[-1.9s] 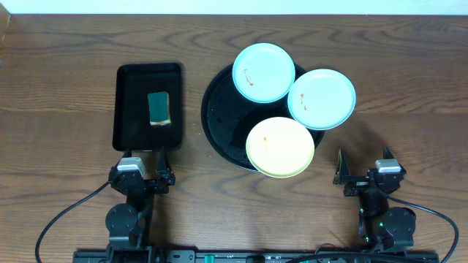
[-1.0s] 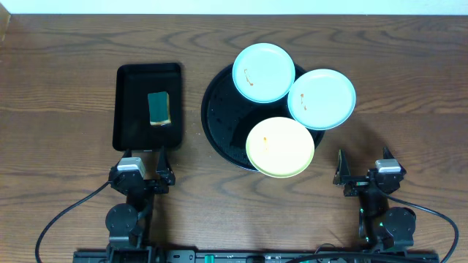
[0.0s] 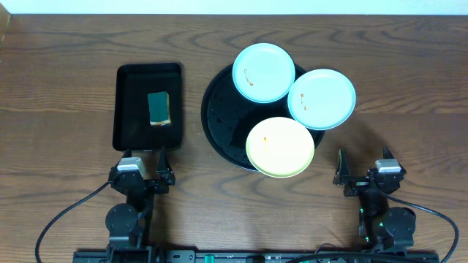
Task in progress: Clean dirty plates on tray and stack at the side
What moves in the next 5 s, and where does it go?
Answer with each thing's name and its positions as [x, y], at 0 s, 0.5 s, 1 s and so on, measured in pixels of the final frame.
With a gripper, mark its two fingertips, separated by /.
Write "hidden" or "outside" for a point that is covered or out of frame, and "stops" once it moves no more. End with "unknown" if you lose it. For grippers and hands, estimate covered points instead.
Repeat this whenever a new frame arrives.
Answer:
green and yellow sponge: [159, 108] [159, 108] [159, 108] [159, 108] [159, 108] [159, 108] [159, 108] [159, 108] [159, 108] [148, 98] [135, 85]
robot's left gripper: [131, 151]/[163, 149] [131, 151]/[163, 149] [136, 154]/[168, 153] [101, 123]/[145, 121] [118, 85]/[156, 82] [130, 100]/[162, 97] [140, 113]/[168, 109] [148, 114]/[173, 110] [152, 106]/[170, 103] [154, 108]/[167, 106] [139, 79]/[140, 79]

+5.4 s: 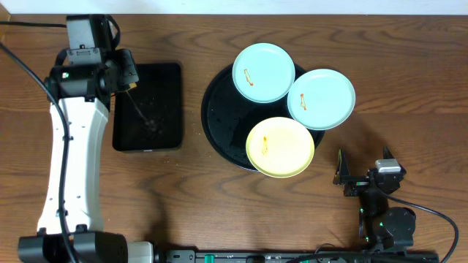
green and yellow sponge: [124, 75] [129, 81] [139, 86] [147, 89] [148, 95] [148, 95] [148, 95] [148, 95] [147, 92] [146, 85] [150, 88]
yellow plate: [280, 147] [280, 147] [280, 147] [280, 147] [280, 147] [280, 147] [280, 147] [278, 147] [276, 131] [273, 113] [268, 123]
robot's left gripper: [116, 67]/[118, 66] [121, 78]/[123, 77] [138, 77]/[140, 76] [146, 84]/[148, 84] [146, 89]/[148, 89] [146, 89]/[148, 89] [147, 90]/[148, 89] [147, 90]/[148, 89] [146, 89]/[148, 89] [145, 79]/[147, 79] [149, 82]/[150, 82]
robot's right gripper: [341, 150]/[382, 148] [341, 150]/[382, 148] [336, 152]/[375, 147] [331, 151]/[369, 146] [325, 162]/[335, 163] [316, 166]/[332, 166] [308, 151]/[323, 154] [305, 151]/[313, 153] [309, 124]/[309, 124] [306, 106]/[306, 106] [301, 115]/[301, 115]

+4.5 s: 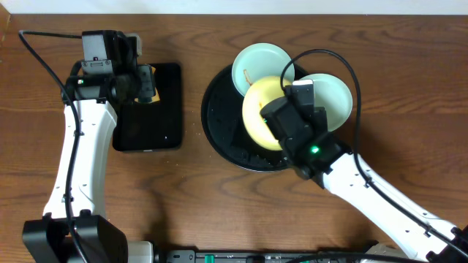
green and yellow sponge: [146, 85] [150, 88] [184, 74] [222, 105] [251, 129] [260, 137] [260, 136] [260, 136] [261, 135] [261, 132] [260, 128]
yellow plate: [273, 113] [268, 123] [277, 121] [278, 127] [277, 133] [274, 136] stops
robot's left gripper: [145, 79]/[147, 79] [149, 82]/[150, 82] [186, 68]/[188, 68] [239, 95]/[240, 95] [262, 125]/[263, 126] [264, 129]/[266, 129] [262, 133]/[263, 133] [263, 134]/[264, 135] [262, 132]/[264, 132] [262, 129]/[264, 130] [259, 124]/[260, 125]
robot's right gripper: [306, 106]/[306, 106] [301, 115]/[301, 115] [313, 120]/[313, 120] [311, 130]/[311, 130] [310, 132]/[310, 132] [305, 138]/[305, 138] stops

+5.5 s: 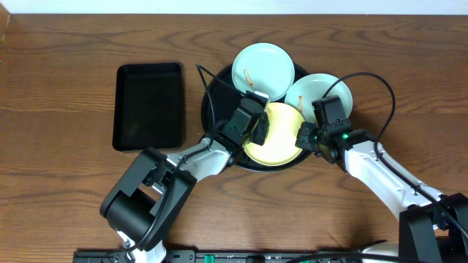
green and yellow sponge: [260, 123] [262, 118] [258, 108] [226, 82] [201, 97] [175, 113] [166, 120] [166, 121] stops
yellow plate: [273, 134] [273, 134] [273, 134] [273, 131] [271, 115] [270, 99] [308, 84] [371, 72] [383, 89] [390, 101] [390, 101]
robot's left gripper: [261, 116]/[262, 117] [262, 111]/[263, 112] [271, 101]/[273, 101] [201, 78]/[203, 78] [152, 105]/[154, 105] [162, 112]/[164, 112] [163, 116]/[165, 115] [163, 117]/[165, 116] stops
robot's right gripper: [304, 136]/[304, 136] [304, 136]/[304, 136] [304, 136]/[304, 136] [304, 136]/[304, 136] [322, 88]/[322, 88] [289, 90]/[289, 90] [295, 89]/[295, 89] [414, 82]/[414, 82] [423, 105]/[423, 105] [409, 98]/[423, 108] [351, 83]/[373, 82]

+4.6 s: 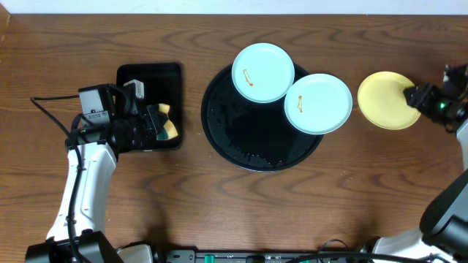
light blue plate: [319, 104] [319, 104] [319, 104] [319, 104] [319, 104] [319, 104] [319, 104] [319, 104] [318, 110] [304, 110] [288, 109]
robot's right gripper: [406, 89]/[420, 98] [348, 87]/[368, 85] [346, 105]/[366, 103] [340, 106]/[357, 105] [340, 106]/[352, 105] [344, 102]/[351, 101] [346, 103]/[352, 103] [346, 103]/[351, 103] [347, 104]/[347, 104] [362, 79]/[362, 79] [304, 86]/[304, 86]

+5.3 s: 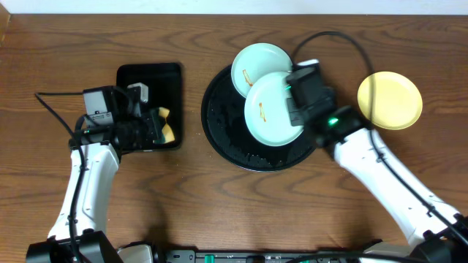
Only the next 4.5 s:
green and yellow sponge: [163, 126] [193, 107] [237, 115] [257, 113] [282, 133] [285, 129] [284, 130] [282, 125] [281, 124] [281, 121]
light blue plate: [278, 109] [291, 124] [290, 134] [291, 131] stops
robot's left gripper: [162, 121]/[163, 121] [215, 96]/[217, 97] [238, 109]/[240, 109] [261, 107]/[262, 107] [283, 129]/[284, 130] [288, 126]/[289, 127] [288, 125]/[289, 126] [284, 119]/[285, 120] [285, 119]/[287, 120] [285, 115]/[286, 116]
robot's right gripper: [307, 97]/[307, 97] [328, 122]/[328, 122] [322, 127]/[322, 127] [323, 127]/[323, 127] stops

